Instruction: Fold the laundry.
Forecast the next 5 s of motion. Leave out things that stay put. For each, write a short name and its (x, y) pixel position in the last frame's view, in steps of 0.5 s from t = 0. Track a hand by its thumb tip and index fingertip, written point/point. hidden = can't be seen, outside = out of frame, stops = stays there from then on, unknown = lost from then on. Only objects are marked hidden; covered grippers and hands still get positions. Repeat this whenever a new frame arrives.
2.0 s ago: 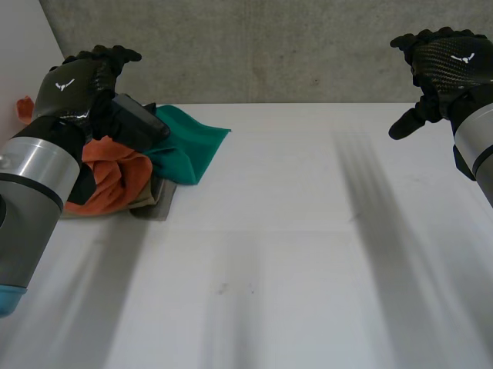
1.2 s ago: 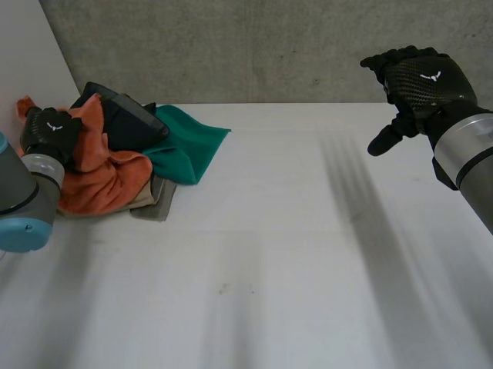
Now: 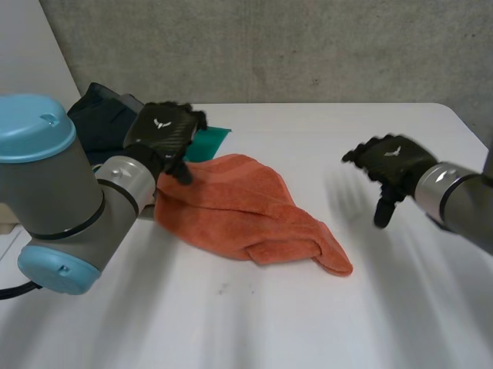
orange towel: (240, 211) (237, 211) (285, 123) (288, 185) (289, 209) (290, 212) (296, 210) (304, 203) (311, 170) (318, 99) (307, 160)
left robot hand: (188, 181)/(204, 125) (190, 207)/(213, 171) (189, 86)/(203, 52) (191, 153)/(206, 118) (180, 186)/(197, 143) (177, 221)/(199, 168) (186, 230)/(207, 188) (170, 187)/(191, 150) (163, 146)/(181, 111) (168, 108)/(180, 73) (173, 196)/(190, 161)
right robot hand: (381, 224)/(344, 159) (317, 260)/(302, 217) (418, 65)/(405, 32) (396, 158)/(372, 102) (400, 229)/(376, 187) (403, 237)/(383, 213) (419, 219)/(400, 195) (459, 173)/(438, 149) (475, 133)/(455, 106) (457, 99)/(442, 69) (451, 192)/(437, 168)

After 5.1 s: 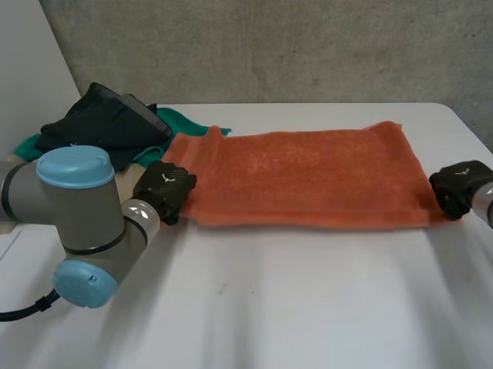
orange towel: (304, 178) (304, 181) (314, 181) (324, 242) (327, 225) (331, 226) (337, 226) (316, 228) (299, 229) stops
left robot hand: (173, 221)/(193, 184) (171, 204)/(190, 168) (166, 206)/(187, 167) (180, 242)/(207, 203) (190, 191)/(211, 139) (184, 209)/(208, 145) (179, 208)/(201, 139) (187, 202)/(208, 130) (232, 233)/(258, 179) (243, 252)/(267, 212) (222, 248)/(245, 201)
right robot hand: (451, 217)/(437, 194) (450, 222)/(438, 200) (490, 194)/(479, 173) outside (482, 204)/(455, 150) outside (402, 169)/(377, 137) (338, 206)/(303, 158) (354, 263)/(315, 204) (391, 282)/(359, 226) (391, 257)/(363, 208)

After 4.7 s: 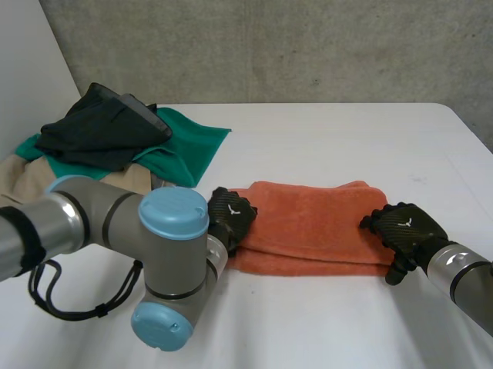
orange towel: (299, 229) (299, 228) (282, 229) (268, 231) (267, 233) (266, 234) (268, 231) (402, 161) (454, 154) (468, 162) (468, 162)
left robot hand: (233, 251)/(254, 213) (215, 246)/(239, 193) (198, 229)/(217, 163) (228, 234)/(239, 168) (244, 236)/(261, 168) (272, 228)/(319, 154) (281, 226)/(336, 152) (285, 211)/(340, 130) (289, 207)/(343, 124) (220, 179)/(257, 111) (108, 142)/(119, 105)
right robot hand: (391, 281)/(361, 225) (392, 241)/(364, 196) (330, 237)/(292, 186) (297, 251)/(263, 186) (329, 241)/(308, 175) (322, 270)/(304, 203) (301, 242)/(293, 201) (420, 151)/(428, 127) outside outside (415, 211)/(369, 148)

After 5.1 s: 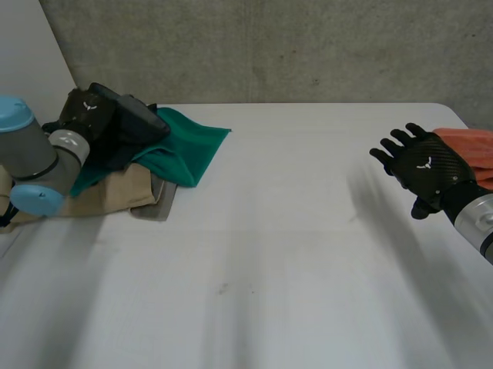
dark navy shorts: (106, 129) (281, 148) (297, 208) (308, 186) (305, 204) (293, 223) (293, 220) (293, 218) (291, 212) (296, 138) (297, 142)
left robot hand: (104, 145)/(116, 111) (297, 163)/(322, 114) (222, 192)/(253, 115) (211, 167)/(232, 118) (205, 165)/(224, 122) (200, 198)/(229, 135) (208, 194)/(232, 141) (215, 191)/(235, 146) (220, 172)/(236, 131) outside (185, 31)/(199, 2)
right robot hand: (416, 214)/(371, 151) (439, 157)/(418, 75) (418, 222)/(386, 148) (419, 184)/(395, 138) (417, 161)/(392, 124) (391, 192)/(362, 133) (393, 210)/(364, 157) (395, 227)/(366, 181) (399, 226)/(374, 187) outside (447, 60)/(428, 31)

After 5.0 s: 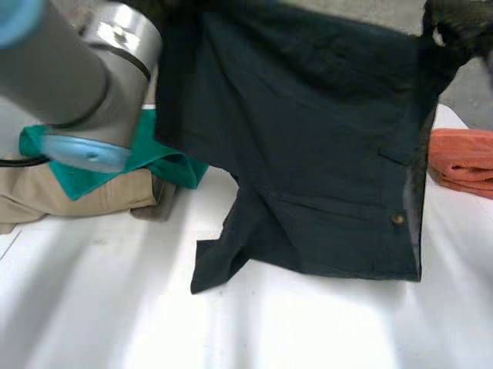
dark navy shorts: (297, 142) (297, 192) (297, 192) (298, 191) (306, 212) (312, 227) (309, 218) (308, 213) (310, 206) (316, 196) (320, 198)
left robot hand: (185, 31)/(199, 2) (192, 80)/(200, 9) (213, 274)/(236, 217) (213, 246)/(233, 206) (206, 250)/(233, 203) (213, 211)/(233, 165) (214, 210)/(234, 154) (215, 202)/(237, 137) (216, 191)/(239, 123) (217, 192)/(240, 124) (221, 193)/(244, 126)
right robot hand: (447, 60)/(428, 31) (393, 128)/(375, 58) (395, 249)/(364, 209) (406, 243)/(378, 209) (424, 244)/(397, 211) (425, 222)/(395, 189) (415, 234)/(385, 195) (407, 228)/(380, 180) (402, 189)/(382, 146) (404, 174)/(387, 135) (420, 204)/(403, 159)

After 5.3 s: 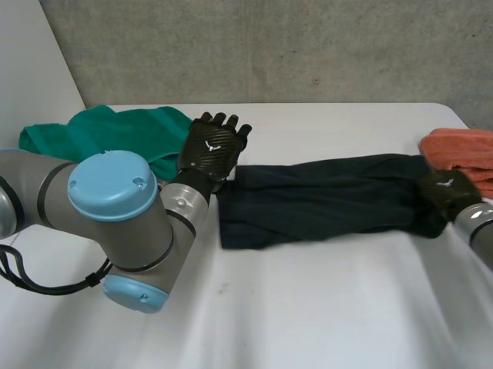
dark navy shorts: (327, 200) (316, 196) (302, 212) (297, 215) (296, 215) (306, 207) (363, 164) (420, 121) (466, 92) (468, 122) (470, 146)
left robot hand: (226, 195)/(246, 128) (216, 191)/(239, 115) (262, 186)/(288, 114) (284, 190)/(320, 115) (299, 197)/(348, 117) (311, 200)/(369, 115) (306, 186)/(362, 97) (301, 173)/(355, 80) (293, 152)/(342, 60) (276, 107)/(308, 26) (262, 71)/(281, 0)
right robot hand: (428, 221)/(416, 192) (297, 224)/(273, 196) (347, 189)/(327, 120) (351, 207)/(331, 136) (343, 240)/(324, 175) (348, 255)/(328, 197) (398, 203)/(380, 151) (449, 150)/(432, 106) (489, 108)/(474, 69) outside outside

